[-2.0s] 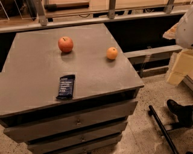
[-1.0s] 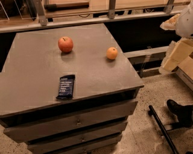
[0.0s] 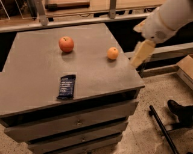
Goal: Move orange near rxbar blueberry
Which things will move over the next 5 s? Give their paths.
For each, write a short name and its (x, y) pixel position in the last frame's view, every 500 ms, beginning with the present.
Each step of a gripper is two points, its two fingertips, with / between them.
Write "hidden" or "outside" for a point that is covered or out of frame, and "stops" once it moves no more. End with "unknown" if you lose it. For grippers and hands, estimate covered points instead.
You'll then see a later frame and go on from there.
orange: (112, 53) (112, 53) (112, 53) (112, 53) (112, 53) (112, 53) (111, 52) (100, 49) (96, 48) (92, 53) (87, 57)
robot gripper with yellow fingers: (131, 67)/(134, 29) (108, 62)/(114, 31) (105, 62)/(112, 33) (106, 63)/(113, 36) (105, 63)/(113, 41) (104, 62)/(112, 45) (103, 59)/(108, 48) (93, 56)/(96, 46) (90, 55)/(92, 46) (86, 60)/(87, 51) (82, 64)/(81, 55)

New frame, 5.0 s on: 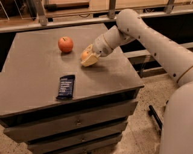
orange: (87, 57) (86, 56) (86, 57) (89, 55) (92, 50) (74, 53) (68, 54) (63, 54) (57, 54) (63, 54) (71, 60)
robot gripper with yellow fingers: (82, 64)/(81, 55) (82, 64)/(81, 55) (81, 64)/(80, 55) (83, 63)/(81, 53) (86, 60)/(83, 48) (69, 61)/(67, 52) (63, 61)/(61, 53) (58, 61)/(57, 52) (51, 62)/(51, 51) (58, 62)/(57, 52) (65, 69)/(64, 58)

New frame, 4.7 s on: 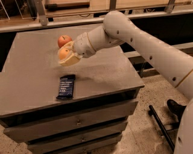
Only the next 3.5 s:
orange: (65, 55) (73, 63) (78, 67) (80, 69) (81, 71) (81, 75) (81, 76) (80, 78)
robot gripper with yellow fingers: (60, 63)/(58, 53) (68, 72)/(66, 60) (72, 76)/(70, 64) (73, 78)/(72, 66) (75, 80)/(74, 68) (76, 86)/(74, 65) (80, 93)/(77, 56) (83, 92)/(79, 54)

